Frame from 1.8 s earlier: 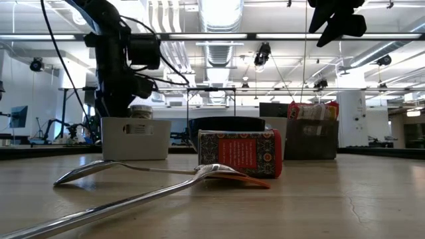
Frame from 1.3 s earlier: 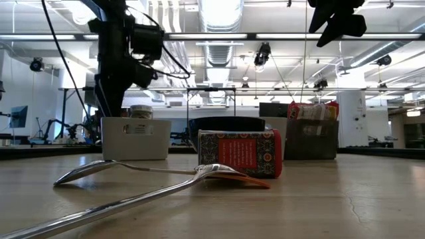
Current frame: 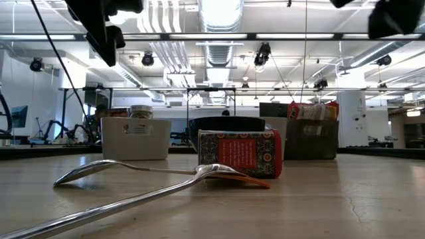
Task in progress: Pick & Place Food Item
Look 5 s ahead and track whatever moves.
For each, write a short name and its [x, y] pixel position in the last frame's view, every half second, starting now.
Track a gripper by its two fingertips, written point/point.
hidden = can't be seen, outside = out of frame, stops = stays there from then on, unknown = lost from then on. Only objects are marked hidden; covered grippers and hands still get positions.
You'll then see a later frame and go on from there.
blue and yellow snack bag: hidden hidden hidden hidden hidden hidden [410, 97] [364, 70] [311, 41] [300, 58] [289, 70]
robot's left gripper: [112, 66]/[103, 45] [128, 55]/[119, 30] [143, 31]/outside [138, 27]/outside [135, 28]/outside [133, 29]/outside [128, 32]/outside [126, 33]/outside [127, 34]/outside [132, 36]/[118, 3] [134, 37]/[122, 6]
robot's right gripper: outside/[413, 32] outside outside outside outside outside [384, 72]/[384, 72] [331, 40]/[331, 40] [302, 14]/[302, 15] [292, 35]/[292, 35] [281, 48]/[281, 48]

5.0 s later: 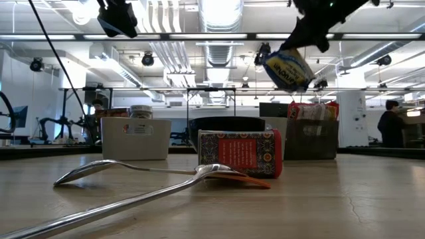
blue and yellow snack bag: [289, 70] [277, 94] [269, 106] [269, 111] [271, 118] hidden hidden hidden hidden hidden hidden
robot's left gripper: [134, 37]/[122, 6] [138, 41]/[132, 14] [146, 50]/[147, 26] [148, 51]/[150, 27] [149, 50]/[152, 26] [149, 50]/[152, 26] [149, 49]/[152, 25] [149, 49]/[152, 25] [149, 49]/[152, 25] [149, 49]/[153, 25] [152, 50]/[158, 26]
robot's right gripper: [281, 48]/[281, 48] [266, 77]/[266, 77] [263, 87]/[263, 87] [265, 92]/[265, 92] [272, 103]/[272, 103] [277, 112]/[277, 112] [281, 117]/[281, 117] [278, 111]/[278, 111] [281, 115]/[288, 120] [289, 94]/[297, 102] [326, 73]/[339, 82]

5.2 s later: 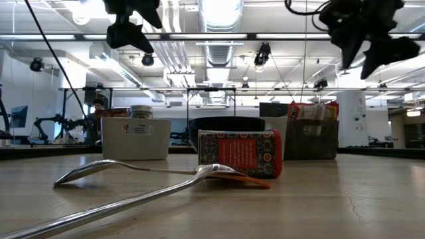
thin metal utensil: hidden hidden hidden hidden hidden hidden hidden [361, 96] [297, 94] [245, 94] hidden
robot's left gripper: [152, 52]/[160, 29] [153, 55]/[158, 34] [144, 56]/[146, 31] [134, 57]/[134, 31] [134, 56]/[133, 30] [171, 19]/outside outside outside outside [156, 1]/outside [156, 4]/outside
robot's right gripper: [344, 70]/[360, 79] outside outside outside outside outside outside [346, 70]/[346, 70] [272, 63]/[273, 64] [241, 96]/[242, 97] [232, 116]/[232, 116]

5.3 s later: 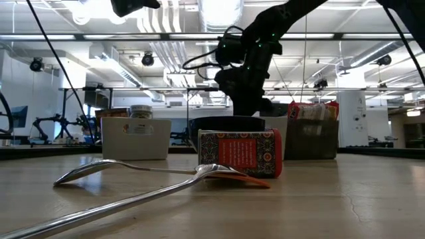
robot's left gripper: [158, 8]/outside [159, 8]/outside [159, 8]/outside [159, 8]/outside [159, 9]/outside [146, 18]/outside [140, 43]/[131, 17] [149, 80]/[134, 49] [171, 116]/[161, 99] [151, 140]/[126, 132] [152, 162]/[131, 163]
robot's right gripper: [235, 127]/[235, 127] [239, 140]/[240, 140] [241, 140]/[241, 140] [241, 140]/[241, 140] [238, 139]/[242, 141] [237, 121]/[245, 126] [240, 52]/[248, 63] [290, 7]/[296, 20] outside outside outside

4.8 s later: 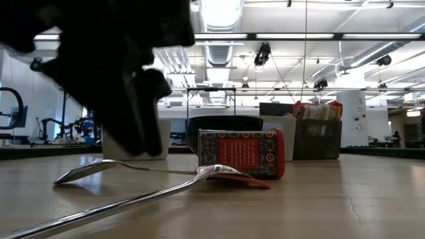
orange-handled spoon: [161, 173] [165, 173] [132, 158] [115, 53] [178, 3] hidden hidden hidden hidden hidden [235, 54]
long silver spoon: [127, 202] [130, 202] [131, 200] [147, 200] [139, 203] stops
robot's left gripper: [158, 152]/[140, 150] [139, 177]/[116, 182] [118, 181]/[118, 181] [114, 41]/[114, 41] outside outside outside outside outside outside outside
robot's right gripper: outside outside outside outside outside outside outside outside outside [246, 3]/[246, 3] [243, 61]/[243, 61]

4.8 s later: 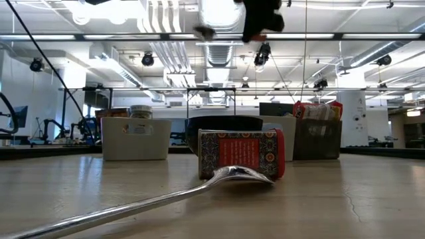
orange-handled spoon: [232, 35] [238, 83] [256, 115] hidden hidden hidden hidden hidden hidden hidden hidden
robot's left gripper: outside [129, 18]/outside [127, 23]/outside [144, 3]/outside outside outside outside [143, 36]/outside [168, 76]/[203, 35] [159, 159]/[199, 149] [186, 174]/[228, 162]
robot's right gripper: [245, 41]/[245, 41] [249, 86]/[249, 86] [265, 119]/[265, 119] [264, 136]/[264, 136] [265, 138]/[265, 138] [264, 137]/[267, 138] [243, 108]/[251, 115] [259, 89]/[264, 95] [292, 37]/[296, 47] [318, 36]/[322, 47] [330, 59]/[334, 68]

